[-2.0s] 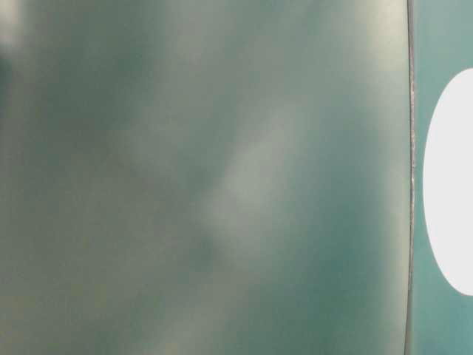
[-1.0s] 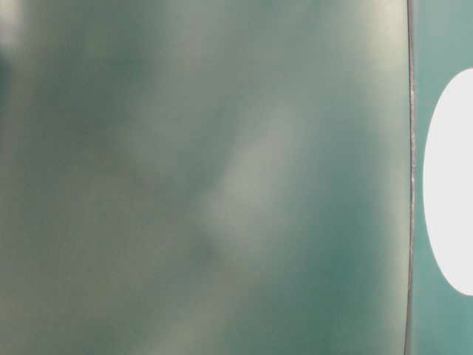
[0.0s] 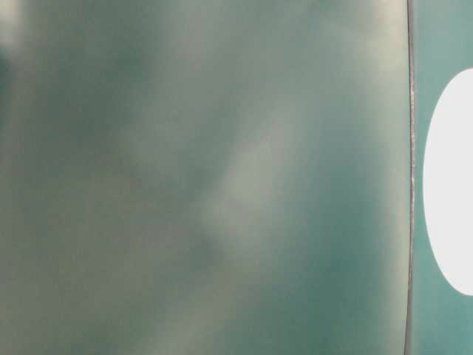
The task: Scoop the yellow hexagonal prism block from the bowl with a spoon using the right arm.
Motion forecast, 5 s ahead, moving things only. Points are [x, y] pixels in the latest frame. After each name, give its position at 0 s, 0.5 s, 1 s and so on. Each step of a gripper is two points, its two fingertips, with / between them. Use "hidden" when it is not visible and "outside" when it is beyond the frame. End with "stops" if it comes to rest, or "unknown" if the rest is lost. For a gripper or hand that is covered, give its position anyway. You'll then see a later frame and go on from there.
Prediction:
robot's right gripper: outside outside outside outside outside outside outside outside outside outside [378, 6]/[369, 26]

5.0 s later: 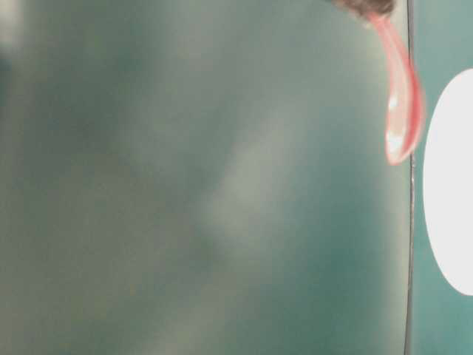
red plastic spoon: [398, 80] [406, 86] [430, 108] [437, 110] [444, 119] [450, 128] [455, 138] [454, 148] [400, 183] [364, 144] [377, 90]
robot's right gripper: [376, 8]/[368, 27] [377, 48]/[381, 57] [404, 74]/[403, 77] [407, 83]/[403, 85] [431, 80]/[425, 81] [451, 94]/[442, 94] [433, 140]/[425, 134] [436, 147]/[428, 142] [368, 174]/[366, 168] [315, 111]/[322, 110] [332, 56]/[335, 52]

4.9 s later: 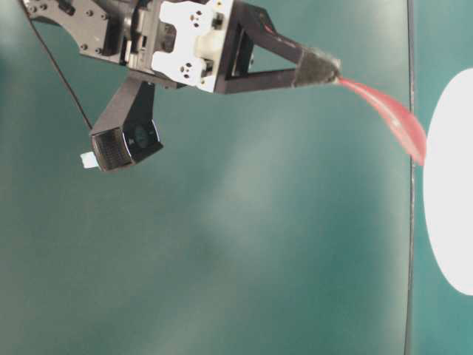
red plastic spoon: [368, 95] [407, 73] [432, 83] [450, 89] [456, 113] [451, 137] [445, 161] [431, 187] [356, 171] [336, 145] [346, 106]
robot's right gripper: [328, 62]/[332, 58] [372, 55]/[369, 51] [399, 73]/[392, 67] [425, 83]/[415, 75] [439, 108]/[428, 98] [431, 149]/[422, 136] [426, 170]/[418, 154] [409, 191]/[404, 173] [300, 168]/[307, 154] [299, 129]/[305, 117] [303, 89]/[310, 72]

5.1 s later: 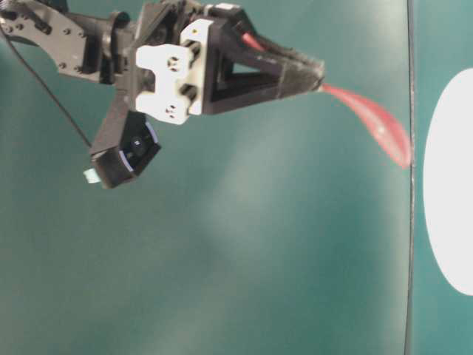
red plastic spoon: [348, 99] [404, 72] [430, 78] [438, 88] [434, 105] [409, 128] [380, 107] [422, 54] hidden hidden hidden
robot's right gripper: [311, 83]/[318, 65] [373, 70]/[374, 53] [405, 92]/[403, 71] [425, 92]/[420, 72] [432, 101]/[428, 85] [364, 129]/[362, 117] [332, 85]/[331, 84] outside outside outside outside

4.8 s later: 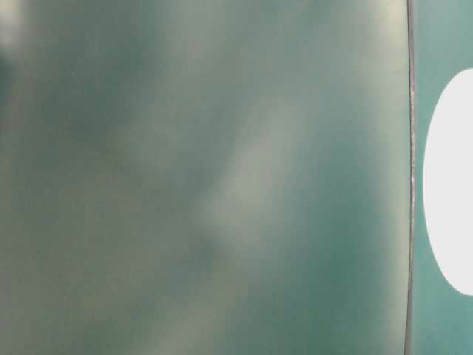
red plastic spoon: hidden hidden hidden hidden hidden hidden hidden hidden hidden [421, 43] [357, 72]
robot's right gripper: outside outside outside outside outside outside outside outside outside outside [305, 47]/[319, 51]

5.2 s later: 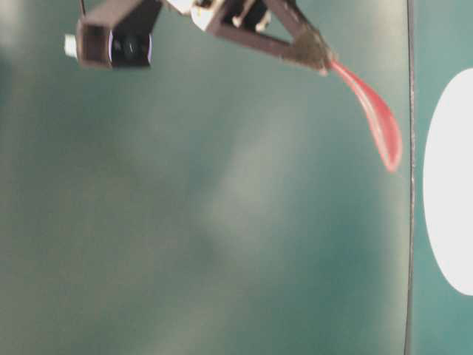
red plastic spoon: [357, 87] [393, 101] [413, 100] [440, 93] [453, 94] [458, 111] [460, 130] [454, 151] [446, 165] stops
robot's right gripper: [314, 73]/[327, 73] [355, 104]/[363, 97] [375, 96]/[380, 87] [414, 94]/[414, 85] [433, 96]/[430, 86] [437, 123]/[432, 111] [431, 145]/[428, 131] [430, 164]/[426, 148] [419, 181]/[417, 164] [418, 181]/[416, 164] [430, 177]/[426, 159]

